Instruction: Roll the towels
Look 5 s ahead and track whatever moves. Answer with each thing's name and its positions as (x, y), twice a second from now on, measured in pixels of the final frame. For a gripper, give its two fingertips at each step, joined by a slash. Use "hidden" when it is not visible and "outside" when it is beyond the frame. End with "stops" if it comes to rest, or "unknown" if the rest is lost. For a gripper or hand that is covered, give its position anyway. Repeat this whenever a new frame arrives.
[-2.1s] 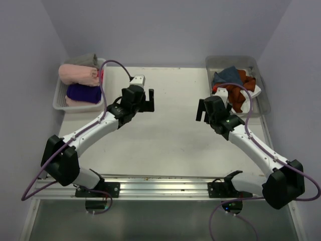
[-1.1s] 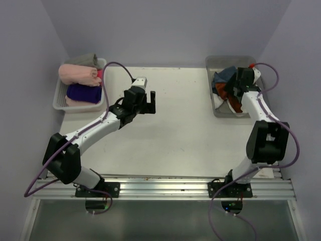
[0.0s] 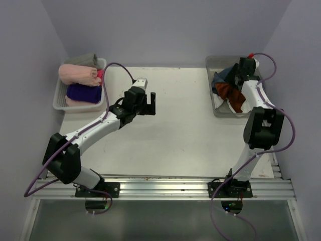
rust-brown towel: (235, 91) (235, 92) (235, 89) (241, 66) (233, 88) (231, 93) (231, 92) (236, 81) (236, 73) (206, 90) (168, 118)
slate-blue towel: (225, 78) (225, 78) (223, 81) (232, 75) (227, 81) (225, 82) (225, 82) (224, 84) (225, 85) stops
robot's left gripper: (138, 106)/(154, 108) (137, 107)/(154, 108) (136, 108)/(153, 109) (134, 108)/(151, 109) (134, 109)/(151, 110) (135, 111)/(152, 112) (136, 110)/(152, 112) (135, 110)/(152, 112) (135, 109)/(152, 110) (125, 107)/(142, 105) (109, 104)/(126, 99)
robot's right gripper: (227, 81)/(235, 86) (226, 87)/(229, 89) (236, 70)/(236, 70) (261, 32)/(261, 32) (234, 78)/(242, 84) (235, 87)/(238, 89) (235, 84)/(236, 85) (244, 60)/(244, 60) (258, 28)/(258, 28) (213, 31)/(213, 31) (177, 87)/(184, 88)

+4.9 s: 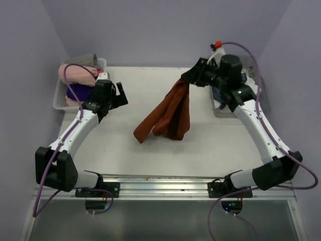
rust-brown towel: (169, 114) (166, 136) (167, 135) (168, 133) (164, 122) (156, 90) (168, 99) (164, 115) (161, 120) stops
robot's left gripper: (109, 104)/(125, 99) (135, 125)/(148, 124) (145, 140)/(145, 140) (143, 121)/(143, 121) (142, 120)/(142, 120) (114, 90)/(114, 90) (100, 80)/(100, 80) (121, 105)/(121, 105) stops
robot's right gripper: (183, 75)/(186, 75) (184, 125)/(193, 126) (186, 142)/(189, 142) (186, 135)/(195, 135) (189, 145)/(189, 145) (203, 86)/(203, 86) (221, 87)/(221, 87) (189, 109)/(195, 109) (192, 141)/(203, 142) (188, 148)/(198, 149) (191, 149)/(202, 152)

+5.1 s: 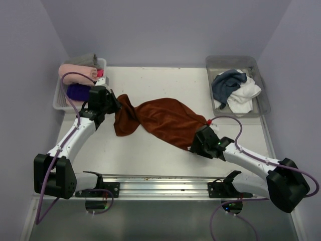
rust-brown towel: (161, 120) (161, 119) (156, 102) (160, 99) (169, 113) (169, 113) (169, 113) (169, 113) (168, 114) (166, 116) (165, 116)
robot's left gripper: (121, 104)/(121, 104) (121, 104)/(121, 104) (115, 73)/(115, 73) (94, 110)/(110, 102) (107, 118)/(115, 114) (107, 119)/(112, 115) (120, 113)/(125, 111) (125, 111)/(125, 111) (121, 121)/(121, 121) (109, 124)/(116, 121) (108, 125)/(115, 121)
robot's right gripper: (191, 150)/(201, 153) (195, 147)/(195, 147) (212, 92)/(212, 92) (215, 131)/(215, 131) (214, 141)/(214, 141) (213, 140)/(213, 140) (213, 140)/(213, 140) (212, 140)/(212, 140) (217, 136)/(217, 136) stops

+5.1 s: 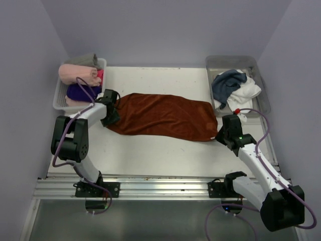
robot's left gripper: (108, 125)/(114, 122) (102, 131)/(109, 128) (97, 137)/(108, 130) (103, 133)/(109, 129) (95, 140)/(106, 130) (97, 137)/(104, 130) (93, 137)/(102, 126) (101, 132)/(109, 125) (105, 131)/(112, 126) (106, 131)/(110, 128) (107, 131)/(110, 129)

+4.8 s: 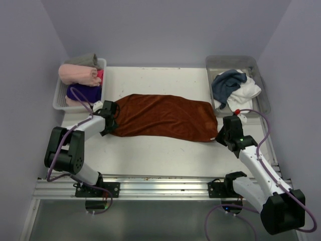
rust-brown towel: (164, 116) (164, 118) (164, 121) (164, 122) (164, 121) (162, 107) (164, 102) (160, 127) (158, 142) (159, 138) (157, 139)
robot's left gripper: (105, 132)/(111, 128) (107, 129)/(107, 129) (103, 130)/(103, 130) (103, 131)/(103, 131) (103, 128)/(103, 128) (96, 86)/(96, 86) (66, 71)/(66, 71) (67, 88)/(67, 88) (104, 120)/(104, 120) (105, 113)/(105, 113) (103, 115)/(103, 115)
robot's right gripper: (218, 137)/(218, 137) (219, 140)/(219, 140) (211, 146)/(217, 150) (209, 143)/(212, 145) (214, 139)/(214, 139) (234, 96)/(234, 96) (277, 93)/(277, 93) (264, 110)/(264, 110) (223, 119)/(223, 119) (222, 111)/(222, 111) (222, 127)/(222, 127)

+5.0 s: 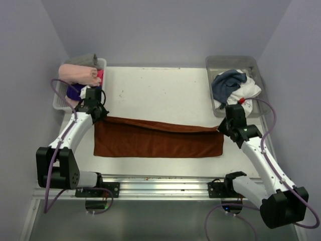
robot's left gripper: (103, 116)/(103, 116) (100, 132)/(100, 132) (99, 139)/(99, 139) (101, 129)/(101, 129) (103, 115)/(103, 115) (101, 121)/(101, 121) (101, 137)/(101, 137) (100, 140)/(100, 140) (98, 143)/(98, 143) (92, 147)/(102, 136) (108, 131)/(110, 130)
robot's right gripper: (222, 127)/(222, 127) (225, 142)/(225, 142) (223, 149)/(223, 149) (224, 132)/(224, 132) (222, 112)/(222, 112) (225, 125)/(225, 125) (225, 143)/(225, 143) (224, 145)/(224, 145) (222, 150)/(222, 150) (218, 147)/(226, 154) (211, 141)/(211, 141)

